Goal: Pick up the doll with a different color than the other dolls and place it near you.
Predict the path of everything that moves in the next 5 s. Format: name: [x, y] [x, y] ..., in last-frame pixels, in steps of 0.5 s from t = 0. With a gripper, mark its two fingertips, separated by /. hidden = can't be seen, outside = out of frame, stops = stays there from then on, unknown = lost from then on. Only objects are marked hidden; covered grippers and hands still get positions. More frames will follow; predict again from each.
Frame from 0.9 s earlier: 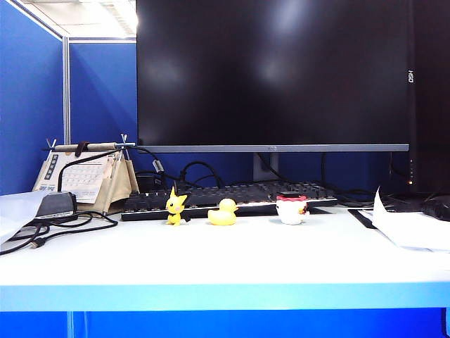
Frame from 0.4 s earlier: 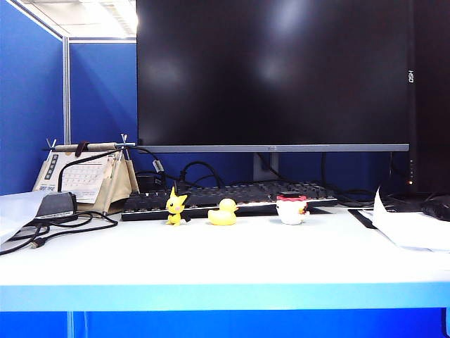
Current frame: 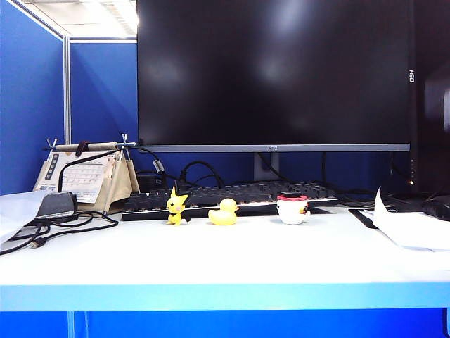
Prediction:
white doll with red trim and black cap: [292, 208] [292, 208] [292, 208] [292, 208] [292, 208] [292, 208] [292, 208] [292, 208] [292, 208] [286, 191] [272, 169]
robot's right gripper: [431, 83]/[448, 95] [360, 7]/[405, 39] [277, 137]/[321, 157] [269, 136]/[310, 157] [271, 187]/[312, 194] [273, 187]/[310, 195] [269, 212]/[305, 220] [268, 209]/[305, 217] [278, 210]/[301, 215] [270, 205]/[292, 211] [257, 151]/[278, 160]

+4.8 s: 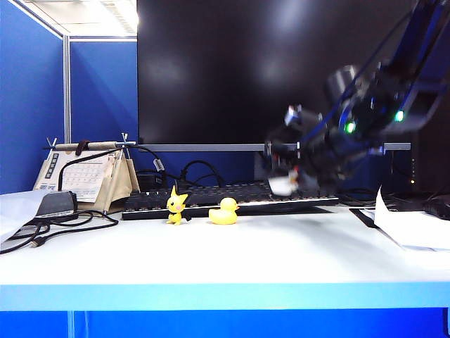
white doll with red trim and black cap: [283, 180] [259, 157] [229, 151] [222, 178] [234, 211] [237, 232] [238, 237] stops
robot's right gripper: [265, 177]/[287, 184] [251, 143]/[271, 155] [201, 132]/[226, 147] [192, 193]/[222, 208] [212, 227]/[243, 234] [214, 228]/[244, 235] [213, 240]/[244, 247] [202, 240]/[248, 251] [190, 202]/[234, 217] [253, 90]/[267, 100] [343, 111]/[360, 118]

